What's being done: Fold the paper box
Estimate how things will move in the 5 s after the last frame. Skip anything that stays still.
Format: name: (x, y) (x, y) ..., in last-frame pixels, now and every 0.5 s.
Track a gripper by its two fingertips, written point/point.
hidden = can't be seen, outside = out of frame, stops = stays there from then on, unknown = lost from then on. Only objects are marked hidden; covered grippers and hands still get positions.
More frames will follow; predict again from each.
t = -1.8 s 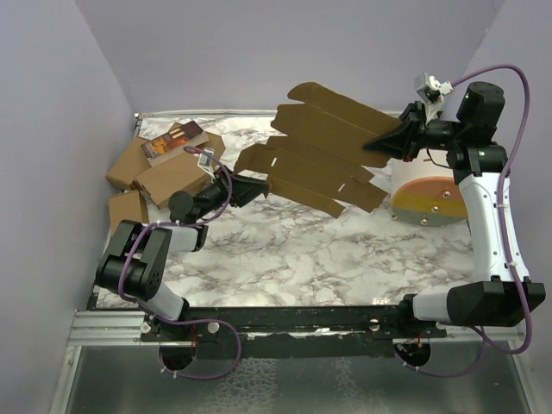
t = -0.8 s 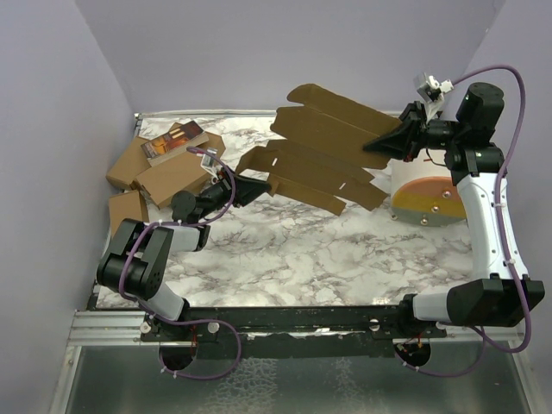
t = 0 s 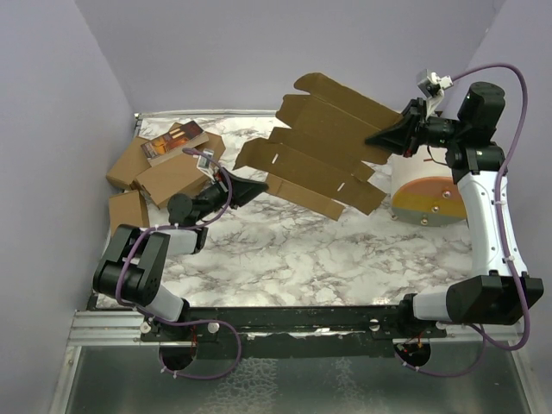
brown cardboard box blank: (324, 145) (329, 143) (329, 147) (329, 152) (329, 156) (325, 169) (322, 183) (322, 184) (323, 182) (322, 179) (320, 183)
robot's left gripper: (266, 183)/(266, 183) (250, 186)/(251, 186) (243, 187)/(247, 191) (245, 182)/(250, 189) (231, 148)/(238, 153) (245, 148)/(252, 155) (264, 164)/(269, 173) (268, 170)/(273, 182) (276, 174)/(281, 187) (284, 169)/(288, 181) (289, 172)/(290, 177)
robot's right gripper: (366, 139)/(366, 137) (366, 141)/(366, 140) (366, 141)/(366, 140) (365, 145)/(365, 144) (365, 155)/(366, 153) (363, 168)/(364, 166) (357, 177)/(357, 175) stops

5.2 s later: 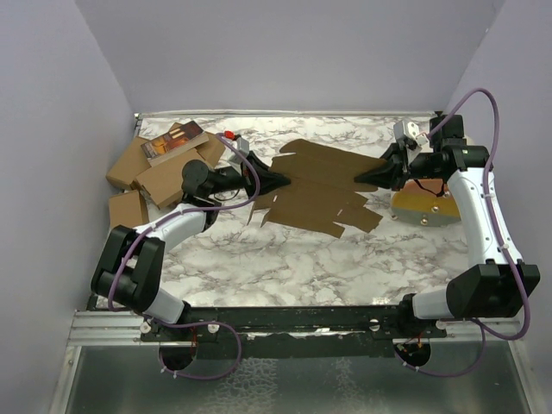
brown cardboard box blank: (318, 187) (318, 186) (317, 191) (319, 188) (321, 189) (320, 192) (320, 191) (320, 192) (320, 194) (317, 203) (314, 210)
robot's left gripper: (290, 179)/(290, 179) (281, 171)/(284, 183) (233, 174)/(248, 181) (228, 192)/(243, 193) (231, 210)/(246, 208) (242, 215)/(254, 212) (246, 225)/(258, 223) (247, 228)/(258, 225) (237, 214)/(251, 214) (233, 220)/(246, 219) (244, 214)/(256, 216)
robot's right gripper: (354, 178)/(354, 176) (353, 179)/(353, 178) (351, 182)/(351, 180) (351, 177)/(352, 176) (352, 179)/(352, 178) (352, 182)/(352, 181) (353, 181)/(353, 180) (353, 182)/(353, 181) (350, 181)/(350, 180) (345, 188)/(346, 186) (342, 194)/(342, 192)

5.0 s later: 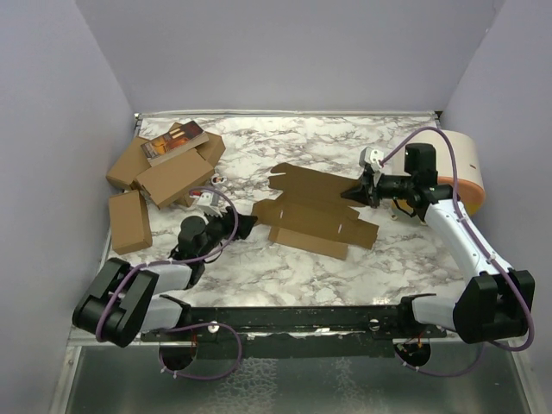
brown cardboard box blank: (314, 210) (315, 211) (315, 206) (312, 198) (308, 203) (307, 204) (309, 207) stops
robot's left gripper: (244, 214)/(257, 216) (253, 208)/(263, 210) (259, 200)/(259, 200) (254, 197)/(254, 197) (252, 204)/(252, 204) (251, 207)/(251, 207) (250, 209)/(252, 210) (236, 202)/(254, 208) (243, 202)/(254, 204) (254, 205)/(254, 205) (257, 214)/(257, 214)
robot's right gripper: (342, 194)/(342, 192) (341, 195)/(342, 193) (340, 182)/(340, 180) (335, 191)/(335, 190) (332, 200)/(332, 199) stops

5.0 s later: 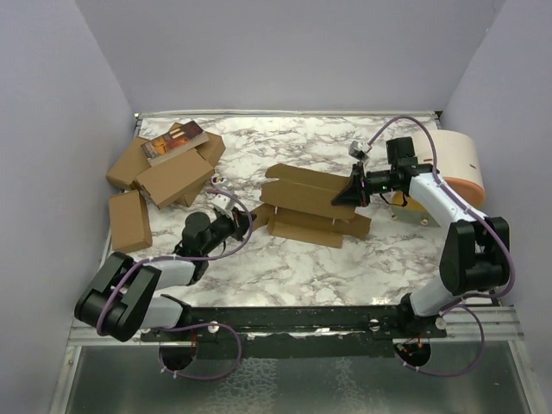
robot's left gripper: (256, 214)/(256, 214) (261, 218)/(261, 218) (264, 221)/(264, 221) (264, 222)/(266, 223) (259, 218)/(268, 225) (220, 202)/(233, 203) (229, 199)/(238, 200) (250, 204)/(256, 208) (260, 211)/(267, 217) (264, 214)/(273, 224) (262, 214)/(273, 227)
robot's right gripper: (332, 202)/(332, 201) (330, 205)/(330, 204) (330, 210)/(330, 208) stops

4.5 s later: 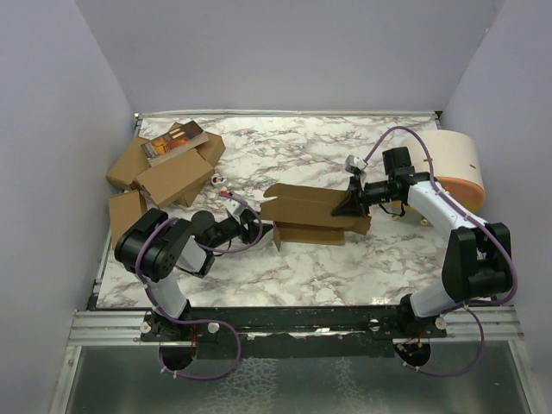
brown cardboard box blank: (313, 214) (313, 215) (313, 215) (313, 215) (313, 215) (313, 214) (314, 213) (314, 212) (311, 204) (310, 196) (315, 204)
robot's left gripper: (263, 214)/(273, 225) (262, 214)/(274, 227) (265, 226)/(275, 238) (264, 229)/(275, 240) (263, 222)/(276, 234) (264, 216)/(279, 230) (266, 213)/(283, 226) (269, 212)/(283, 221) (274, 215)/(274, 215) (274, 205)/(274, 205) (274, 220)/(276, 221)
robot's right gripper: (331, 213)/(331, 212) (331, 212)/(331, 211) (332, 216)/(332, 215) (332, 217)/(332, 216) (332, 217)/(332, 216) (332, 217)/(332, 216) (332, 217)/(332, 216) (332, 217)/(332, 216) (328, 212)/(328, 211) (327, 191)/(328, 190) (329, 193)/(329, 192)

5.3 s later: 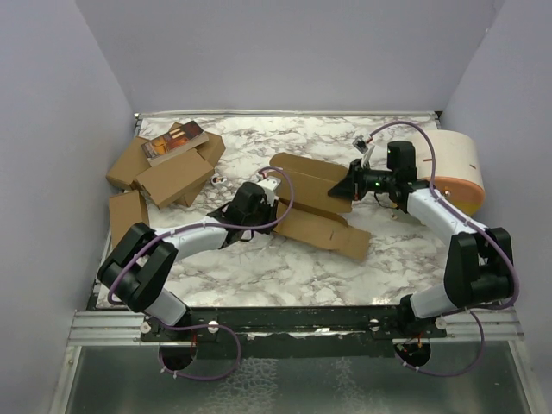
robot's left gripper: (273, 221)/(277, 223) (275, 217)/(280, 219) (274, 215)/(274, 215) (269, 215)/(274, 217) (270, 212)/(277, 214) (273, 213)/(273, 213) (270, 212)/(273, 213) (267, 212)/(273, 214) (270, 214)/(270, 214) (263, 214)/(270, 217) (254, 199)/(271, 204)

